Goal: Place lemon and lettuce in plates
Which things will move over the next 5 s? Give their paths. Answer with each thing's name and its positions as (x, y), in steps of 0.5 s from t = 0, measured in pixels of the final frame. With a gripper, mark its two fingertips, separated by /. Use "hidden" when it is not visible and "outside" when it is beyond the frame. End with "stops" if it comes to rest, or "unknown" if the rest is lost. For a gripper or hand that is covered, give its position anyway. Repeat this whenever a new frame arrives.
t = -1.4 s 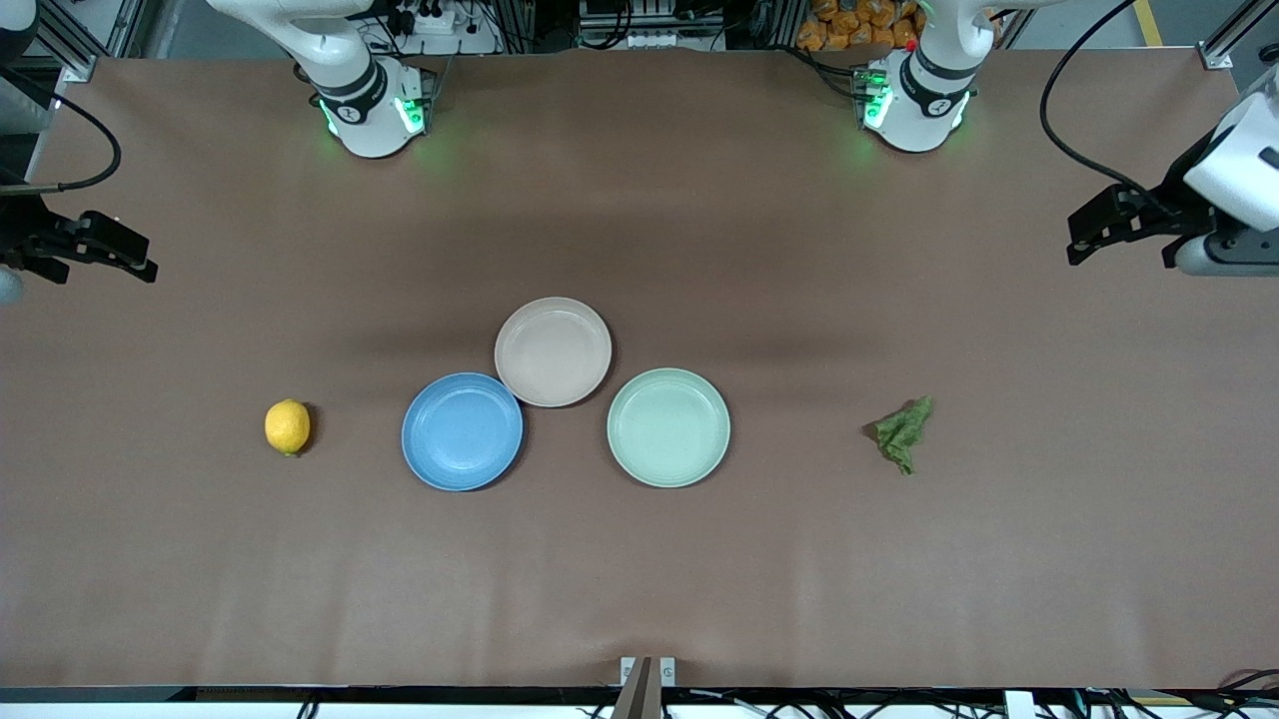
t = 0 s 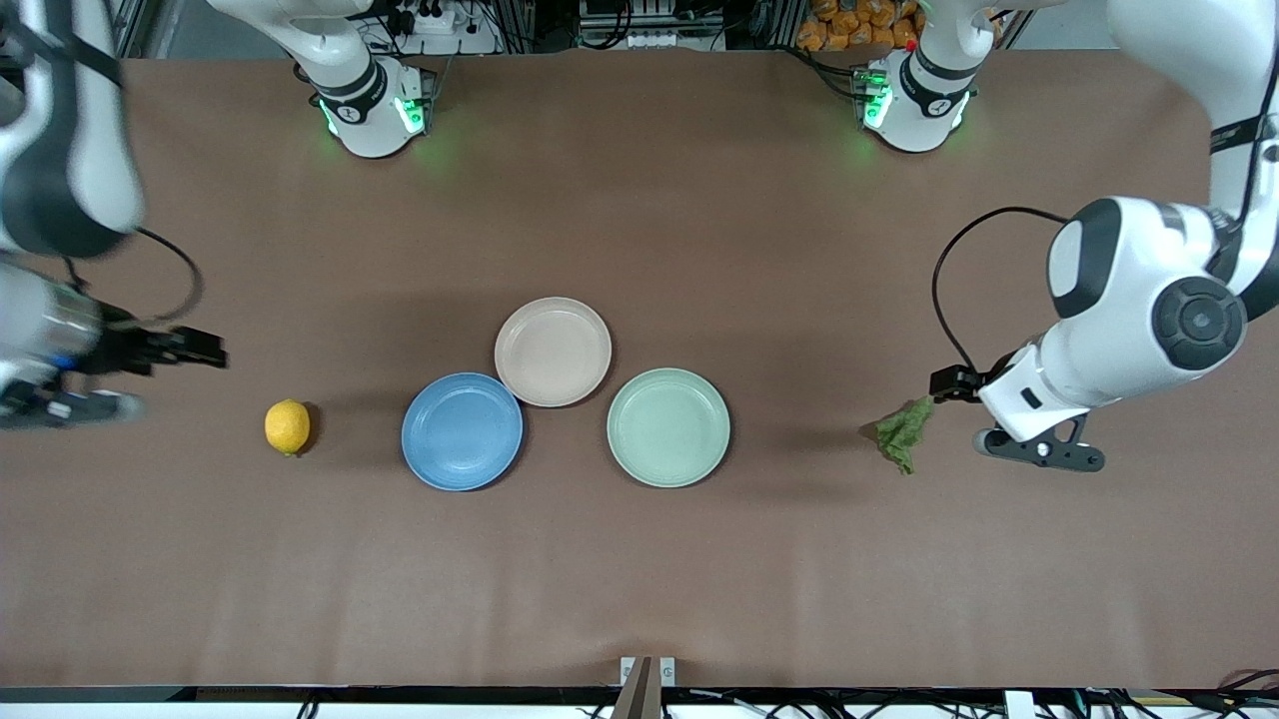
yellow lemon: (288, 425) (288, 425) (288, 425) (288, 425) (288, 425) (287, 426) (286, 427) (286, 427) (297, 429) (318, 433) (370, 439)
green lettuce leaf: (903, 433) (903, 433) (903, 433) (903, 433) (903, 433) (903, 433) (903, 434) (900, 438) (902, 443) (902, 447) (879, 443)
robot's left gripper: (939, 397)/(1005, 409) (915, 398)/(976, 414) (902, 402)/(960, 419) (889, 402)/(944, 420) (877, 406)/(930, 425) (871, 412)/(923, 432) (873, 416)/(917, 433) (888, 427)/(896, 430) (897, 433)/(899, 434) (894, 436)/(896, 436) (868, 433)/(870, 433)
robot's right gripper: (152, 367)/(221, 360) (222, 417)/(287, 407) (231, 428)/(291, 421) (248, 427)/(304, 422) (260, 423)/(313, 418) (260, 425)/(313, 421) (270, 425)/(304, 422) (271, 423)/(305, 420) (276, 423)/(311, 420) (306, 427)/(339, 425) (357, 433)/(392, 433)

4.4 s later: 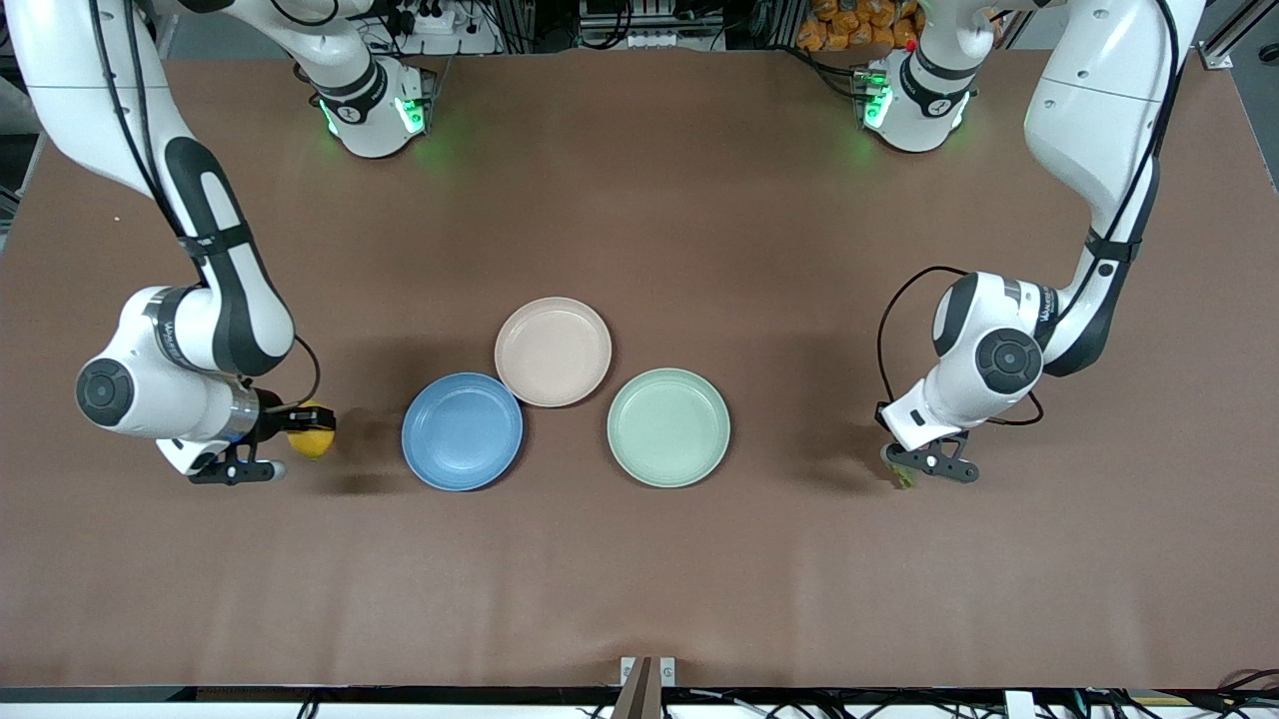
yellow lemon: (310, 431) (362, 438) (405, 436) (426, 439) (434, 441) (436, 440) (438, 439) stops
green lettuce leaf: (905, 447) (883, 444) (849, 435) (808, 413) (764, 392) (719, 369) (673, 346) (621, 322) (596, 304) (586, 307) (591, 321)
robot's left gripper: (897, 436)/(899, 436) (873, 434)/(876, 434) (837, 424)/(839, 425) (793, 400)/(795, 400) (747, 376)/(749, 376) (695, 347)/(698, 346) (660, 331)/(662, 331) (609, 306)/(611, 306) (581, 282)/(583, 281) (567, 291)/(569, 290) (577, 311)/(578, 310)
robot's right gripper: (299, 426)/(332, 424) (352, 433)/(387, 433) (390, 426)/(424, 428) (414, 429)/(448, 432) (422, 432)/(456, 435) (422, 431)/(456, 436) (420, 431)/(458, 436) (413, 429)/(463, 436) (405, 436)/(457, 443) (366, 440)/(419, 449) (297, 437)/(351, 442)

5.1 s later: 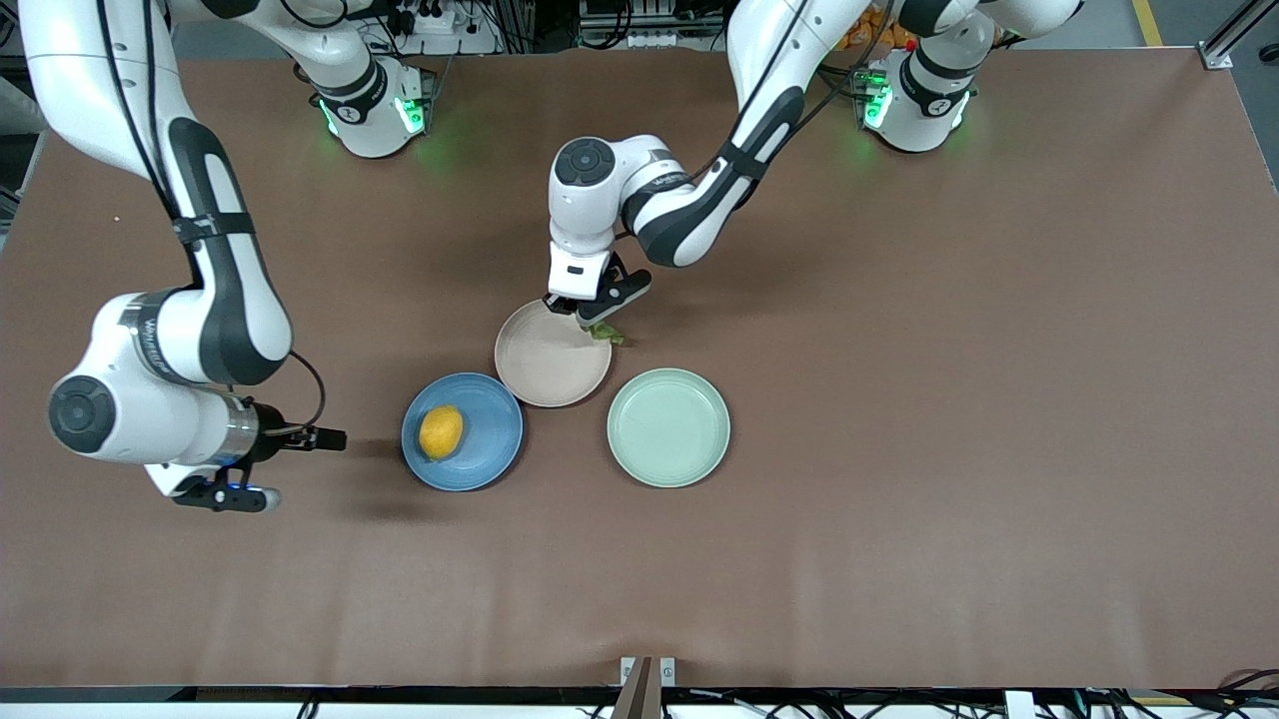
robot's left gripper: (575, 312)/(577, 311) (561, 310)/(562, 309) (557, 306)/(559, 305) (568, 324)/(570, 323) (560, 327)/(574, 319) (545, 331)/(588, 308) (564, 334)/(610, 312) (595, 345)/(642, 323) (668, 362)/(717, 338) (736, 389)/(785, 363) (797, 414)/(847, 386)
robot's right gripper: (288, 437)/(342, 441) (261, 429)/(317, 434) (226, 405)/(285, 411) (186, 388)/(245, 397) (160, 368)/(222, 377) (129, 348)/(194, 357) (130, 319)/(194, 326) (120, 309)/(183, 316) (81, 294)/(154, 304) (88, 262)/(155, 285) (85, 248)/(154, 273)

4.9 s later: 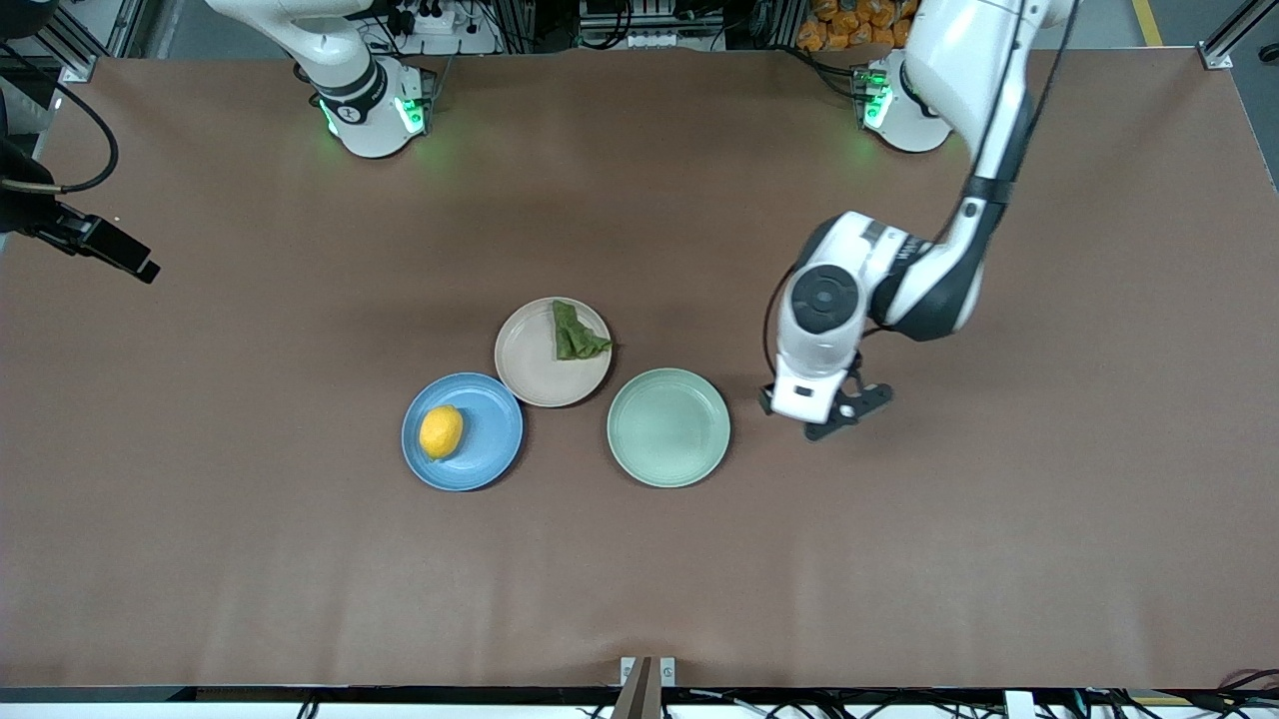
robot's left gripper: (782, 407)/(832, 380) (856, 421)/(908, 394) (902, 396)/(953, 370) (922, 361)/(973, 333) (948, 364)/(1003, 339) (989, 363)/(1059, 357) (1001, 318)/(1081, 316) (1021, 282)/(1108, 283) (1011, 260)/(1102, 263) (1011, 250)/(1098, 254) (1019, 251)/(1106, 254)
robot's right gripper: (84, 250)/(153, 275) (86, 242)/(156, 267) (105, 252)/(174, 276) (93, 256)/(164, 279) (82, 268)/(155, 289) (78, 274)/(151, 294) stops

